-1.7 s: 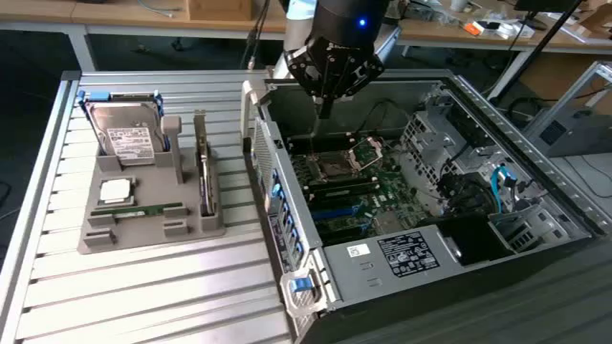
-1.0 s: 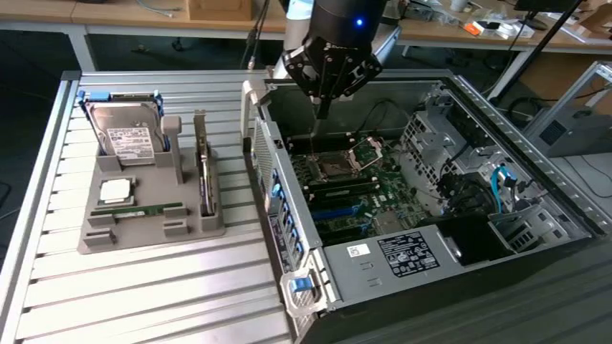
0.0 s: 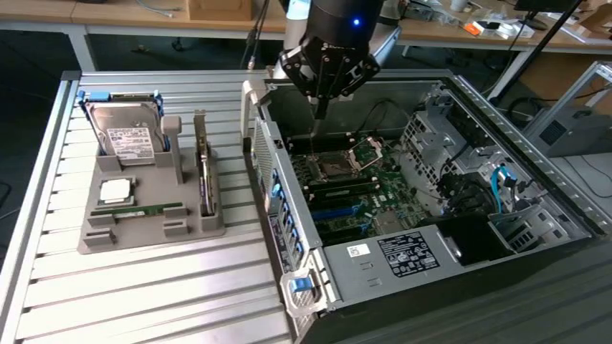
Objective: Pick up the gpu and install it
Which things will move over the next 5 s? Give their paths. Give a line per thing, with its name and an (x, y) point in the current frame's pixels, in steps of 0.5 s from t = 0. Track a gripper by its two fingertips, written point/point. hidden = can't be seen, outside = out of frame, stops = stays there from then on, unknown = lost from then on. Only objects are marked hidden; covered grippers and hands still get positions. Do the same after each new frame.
gripper: (317, 114)/(317, 114) (315, 114)/(315, 114) (313, 114)/(313, 114) (312, 114)/(311, 114) (310, 114)/(309, 114) (308, 114)/(308, 114) (306, 114)/(305, 114) (302, 114)/(302, 114) (300, 114)/(299, 115) (296, 115)/(296, 115) (293, 115)/(292, 115)

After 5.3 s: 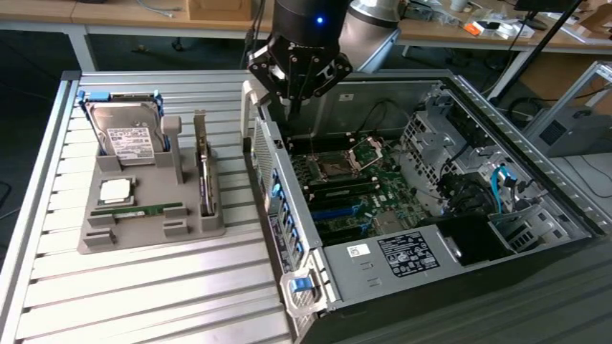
gripper: (291, 115)/(291, 115) (288, 115)/(287, 115) (285, 115)/(285, 115) (282, 115)/(282, 115) (278, 116)/(278, 116) (273, 116)/(273, 116) (269, 116)/(269, 116) (265, 116)/(265, 116) (261, 117)/(261, 117) (258, 117)/(258, 117) (255, 117)/(254, 117)

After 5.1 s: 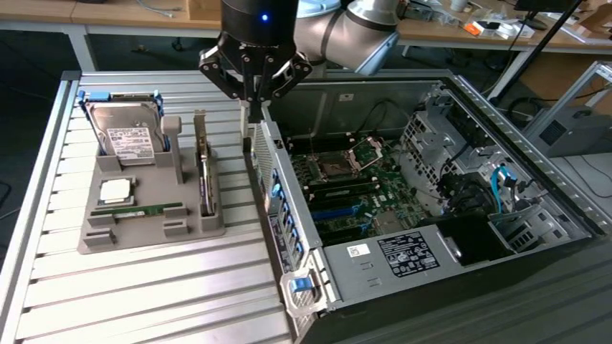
gripper: (254, 117)/(253, 117) (251, 117)/(250, 117) (247, 117)/(247, 117) (244, 117)/(244, 117) (240, 118)/(240, 118) (236, 118)/(236, 118) (233, 118)/(232, 118) (228, 118)/(228, 118) (224, 119)/(223, 119) (218, 119)/(218, 119) (214, 119)/(214, 119)

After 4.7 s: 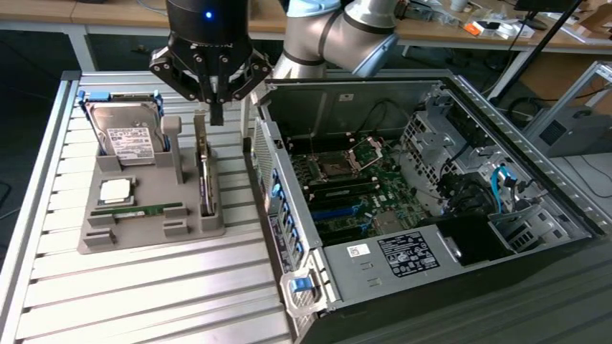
gripper: (217, 119)/(216, 119) (213, 119)/(213, 119) (209, 119)/(209, 119) (206, 120)/(206, 120) (202, 120)/(201, 120) (197, 120)/(197, 120) (193, 120)/(192, 120) (188, 120)/(187, 120) (183, 121)/(183, 121) (179, 121)/(179, 121) (173, 121)/(172, 121)

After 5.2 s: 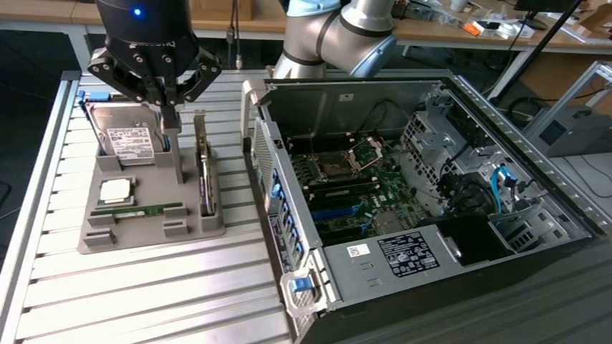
gripper: (171, 121)/(171, 121) (168, 122)/(168, 122) (164, 122)/(163, 122) (159, 122)/(158, 122) (153, 122)/(153, 122) (148, 123)/(148, 123) (143, 123)/(142, 123) (137, 123)/(136, 123) (131, 124)/(130, 124) (125, 124)/(125, 124) (119, 124)/(118, 124)

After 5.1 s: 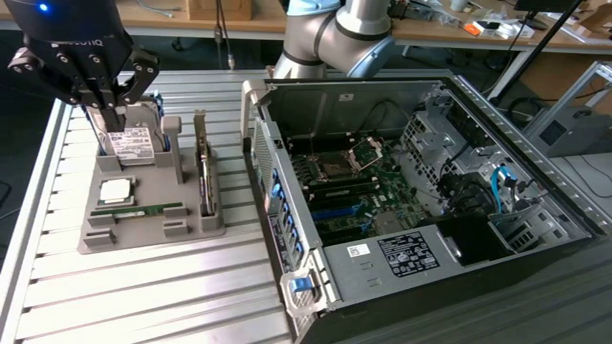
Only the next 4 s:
gripper: (117, 124)/(116, 124) (109, 125)/(109, 125) (104, 125)/(104, 125) (104, 125)/(104, 125) (106, 125)/(105, 125) (115, 125)/(114, 125) (128, 124)/(128, 124) (139, 124)/(138, 124) (149, 124)/(149, 124)

